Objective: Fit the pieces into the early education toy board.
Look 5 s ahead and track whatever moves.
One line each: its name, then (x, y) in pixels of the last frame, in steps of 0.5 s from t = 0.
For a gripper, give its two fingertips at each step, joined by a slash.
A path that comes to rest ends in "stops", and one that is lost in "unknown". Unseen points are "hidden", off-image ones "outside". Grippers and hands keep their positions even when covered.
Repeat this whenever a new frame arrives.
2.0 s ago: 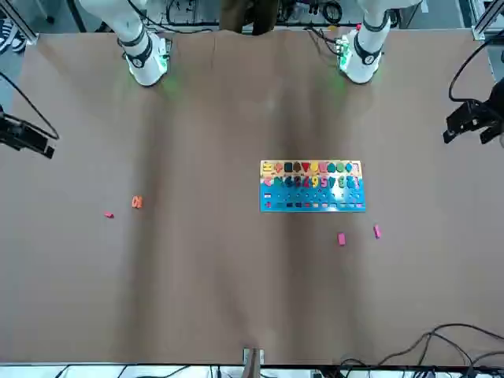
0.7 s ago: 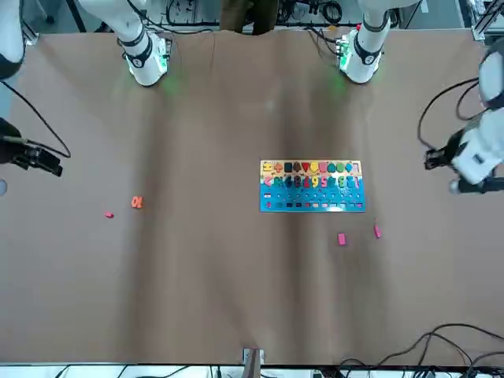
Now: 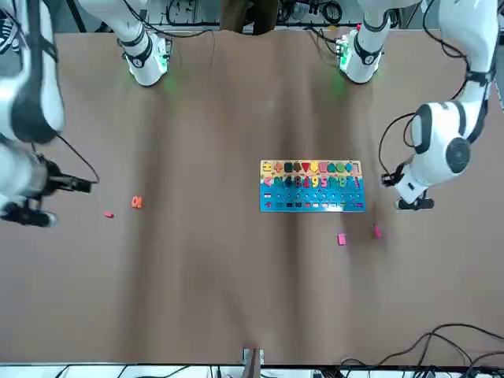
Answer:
blue and wooden puzzle board: (313, 186) (313, 186) (313, 186) (297, 186) (275, 188) (246, 189) (232, 190) stops
left gripper: (90, 183)/(88, 192) (110, 196)/(109, 205) (125, 198)/(124, 207) (129, 195)/(128, 204) (134, 194)/(132, 203) (138, 195)/(136, 204) stops
right gripper: (383, 176)/(385, 187) (372, 179)/(375, 189) (363, 180)/(365, 190) (347, 180)/(348, 190) (324, 180)/(325, 189) (295, 179)/(296, 189) (280, 179)/(281, 188) (291, 189)/(293, 199) (318, 212)/(320, 222) (336, 228)/(339, 239) (337, 231)/(339, 242)

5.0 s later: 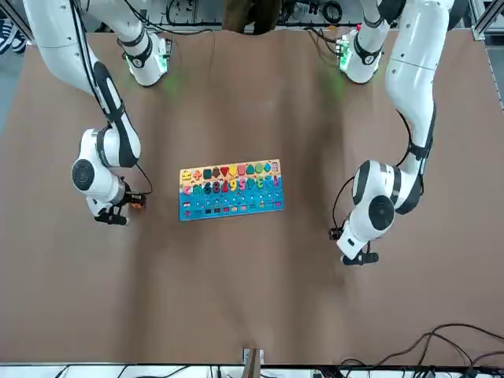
right gripper: (337, 231)/(339, 242) (340, 233)/(342, 245) (340, 234)/(342, 245) (340, 234)/(342, 245) (340, 234)/(342, 245) (340, 234)/(342, 244) (340, 234)/(342, 244) (340, 234)/(342, 244) (340, 233)/(341, 243) (331, 221)/(333, 231) (298, 189)/(299, 199)

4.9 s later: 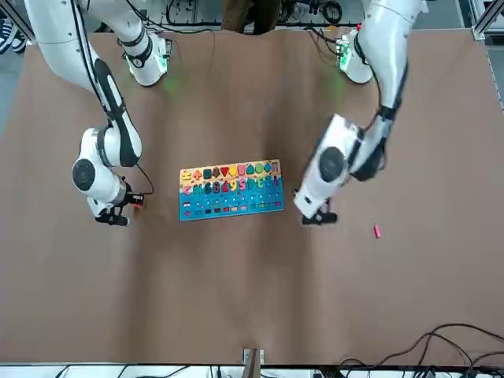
orange number 10 piece: (137, 202) (136, 200) (137, 196) (155, 189) (161, 187) (169, 186) (178, 184) (189, 185) (196, 188) stops
left gripper: (139, 198)/(137, 206) (138, 195)/(136, 203) (139, 191)/(137, 199) (156, 185)/(155, 192) (162, 182)/(161, 190) (170, 181)/(169, 189) (179, 180)/(178, 187) (190, 180)/(190, 188) (196, 183)/(197, 191) stops
right gripper: (301, 193)/(302, 203) (285, 174)/(287, 184) (272, 159)/(274, 169) stops

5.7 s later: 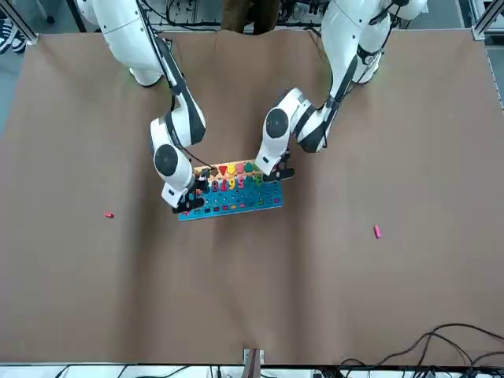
left gripper: (196, 185)/(198, 193) (196, 185)/(198, 193) (196, 185)/(197, 193) (195, 185)/(197, 193) (195, 185)/(197, 193) (195, 185)/(197, 193) (195, 185)/(197, 193) (195, 185)/(197, 193) (196, 180)/(197, 190) (175, 186)/(175, 195) (139, 201)/(136, 209)

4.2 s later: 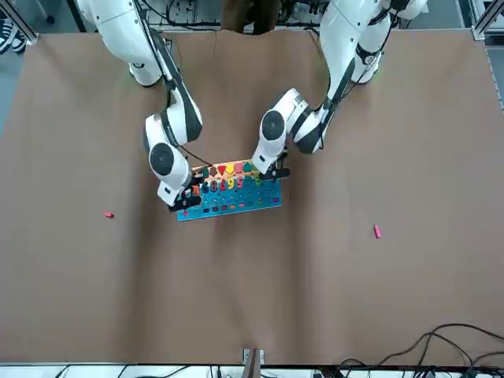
left gripper: (196, 178)/(198, 187) (160, 192)/(159, 201) (124, 206)/(121, 214) (111, 211)/(107, 219) (110, 212)/(107, 221) (110, 213)/(107, 222) (112, 213)/(108, 222) stops

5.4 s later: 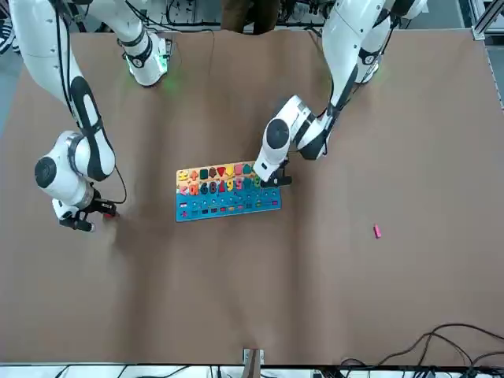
left gripper: (112, 210)/(109, 218) (111, 211)/(109, 218) (111, 212)/(109, 218) (111, 212)/(109, 218) (111, 212)/(109, 218) (111, 213)/(109, 217) (111, 213)/(109, 217) (111, 213)/(109, 217) (116, 212)/(114, 216) (140, 206)/(138, 211) (172, 199)/(171, 204)

